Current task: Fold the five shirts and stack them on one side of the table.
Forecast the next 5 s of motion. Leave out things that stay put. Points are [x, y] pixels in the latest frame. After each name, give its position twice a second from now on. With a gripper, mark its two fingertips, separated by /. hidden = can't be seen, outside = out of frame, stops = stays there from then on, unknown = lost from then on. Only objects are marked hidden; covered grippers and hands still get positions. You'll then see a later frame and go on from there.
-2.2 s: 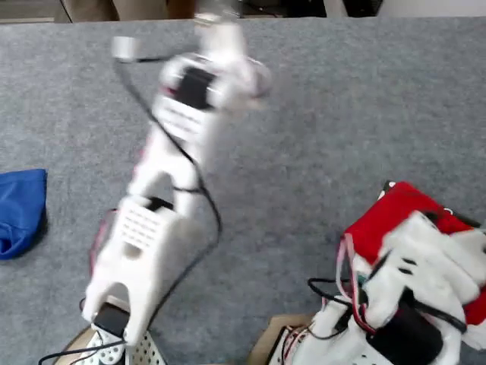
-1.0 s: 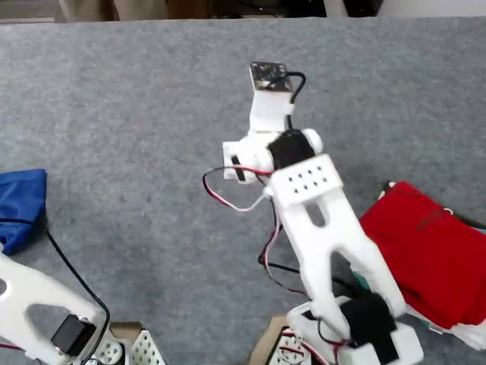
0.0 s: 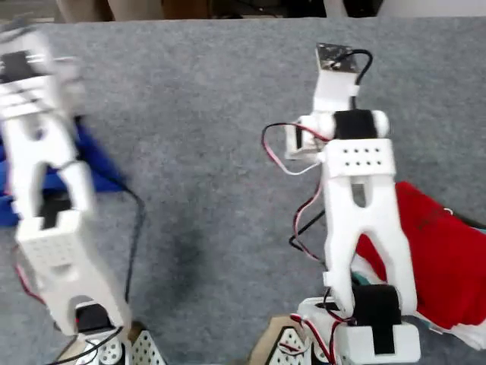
blue T-shirt: [52, 173] [96, 163] [111, 157] [120, 154] [150, 149] [180, 144] [209, 149] [226, 154] stops
left gripper: [73, 123]/[80, 120] [97, 120]/[123, 111] outside outside outside [2, 219]/[16, 211] [43, 187]/[62, 170] [74, 169]/[98, 145] [74, 177]/[98, 155] stops
right gripper: [316, 146]/[325, 146] [306, 150]/[321, 148] [223, 168]/[242, 157] [170, 179]/[189, 163] [233, 166]/[246, 157] [296, 153]/[304, 150] [332, 154]/[339, 153] [325, 148]/[339, 143] [272, 138]/[296, 128] [232, 149]/[253, 138] [205, 155]/[224, 143]

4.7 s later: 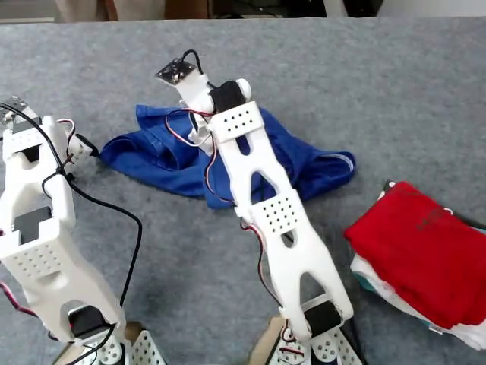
right gripper: [216, 154]/[235, 141] [202, 157]/[220, 144] [205, 160]/[217, 151] [208, 158]/[215, 153] [210, 141]/[217, 136] [214, 118]/[220, 114] [246, 109]/[254, 105] [229, 177]/[240, 172] [212, 176]/[229, 165] [222, 184]/[235, 176] [242, 210]/[253, 203]

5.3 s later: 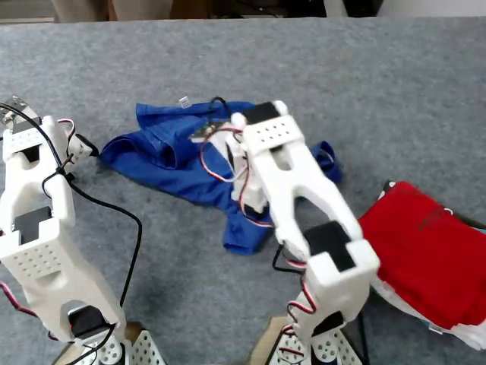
blue T-shirt: [226, 162] [226, 162] [226, 162] [226, 162] [226, 162] [226, 162] [226, 162] [226, 162] [227, 152] [237, 141] [238, 145]
left gripper: [74, 178]/[99, 155] [74, 178]/[99, 155] [74, 178]/[99, 155] [74, 178]/[99, 155] [74, 178]/[99, 155] [74, 178]/[99, 155] [74, 178]/[99, 155] [74, 178]/[99, 155] [74, 178]/[99, 155] [78, 173]/[103, 150] [97, 166]/[125, 144]
right gripper: [258, 219]/[270, 212] [245, 217]/[262, 208] [246, 227]/[262, 217] [250, 231]/[265, 222] [254, 232]/[265, 224] [251, 238]/[261, 231] [250, 241]/[258, 235] [248, 236]/[254, 231] [245, 147]/[253, 142] [289, 81]/[297, 78] [315, 94]/[322, 92]

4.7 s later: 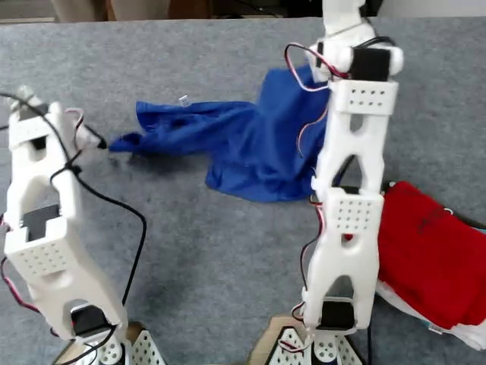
blue T-shirt: [243, 138] [235, 149] [235, 149] [235, 149] [235, 147] [232, 147] [230, 144] [230, 131] [229, 119] [242, 114] [239, 211]
left gripper: [80, 170]/[106, 147] [109, 164]/[137, 142] [118, 185]/[134, 173] [121, 181]/[131, 174] [118, 174]/[125, 169] [107, 174]/[114, 169] [99, 163]/[105, 158] [87, 120]/[93, 115] [76, 78]/[81, 71] [40, 75]/[45, 68] [0, 155]/[4, 148]
right gripper: [317, 73]/[325, 71] [313, 108]/[320, 106] [311, 108]/[319, 106] [310, 109]/[317, 107] [307, 104]/[315, 103] [303, 104]/[310, 103] [299, 99]/[307, 97] [305, 73]/[313, 70] [310, 47]/[319, 43] [381, 26]/[394, 23] [456, 128]/[471, 125]

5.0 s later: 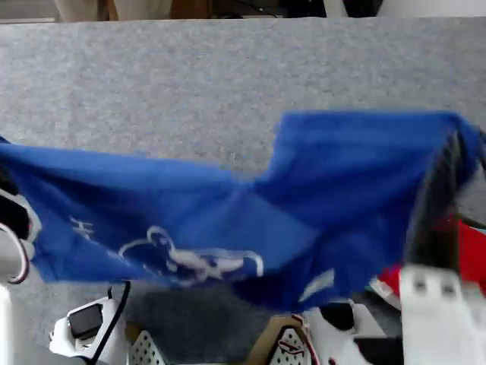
blue T-shirt: [239, 211] [215, 189] [164, 155] [166, 123] [168, 90] [179, 98] [192, 119] [194, 85] [206, 123] [243, 184] [194, 186]
left gripper: [0, 155]/[4, 148] [5, 137]/[9, 131] [16, 84]/[21, 77] [30, 45]/[36, 40] [4, 5]/[11, 1] outside outside outside outside outside [4, 131]/[8, 125]
right gripper: [456, 128]/[471, 125] [395, 58]/[410, 54] [280, 8]/[289, 4] [281, 3]/[290, 0] outside outside outside outside outside outside [338, 2]/[363, 0]

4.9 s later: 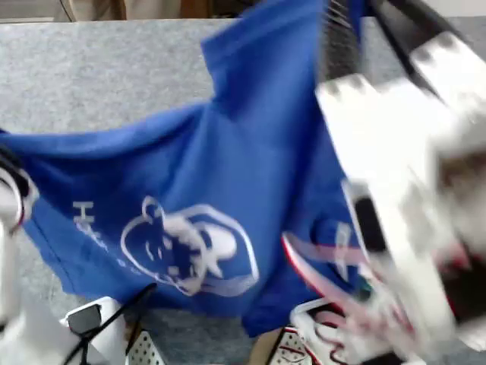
blue T-shirt: [199, 195] [176, 149] [179, 150] [191, 184] [194, 197] [195, 201] [196, 201] [195, 203] stops
left gripper: [0, 144]/[3, 138] [18, 76]/[27, 70] [40, 79]/[49, 74] [72, 138]/[78, 133] [82, 180]/[89, 176] [89, 215]/[96, 211] [84, 225]/[92, 217] [70, 220]/[81, 204] [56, 214]/[70, 191] [46, 203]/[64, 173] [52, 185]/[74, 157]
right gripper: [338, 2]/[363, 0] outside [252, 5]/[261, 1] [275, 78]/[283, 73] [274, 150]/[282, 144] [285, 223]/[293, 217] [287, 252]/[296, 238] [287, 257]/[300, 226] [287, 263]/[303, 214] [297, 252]/[326, 195] [307, 205]/[349, 154]

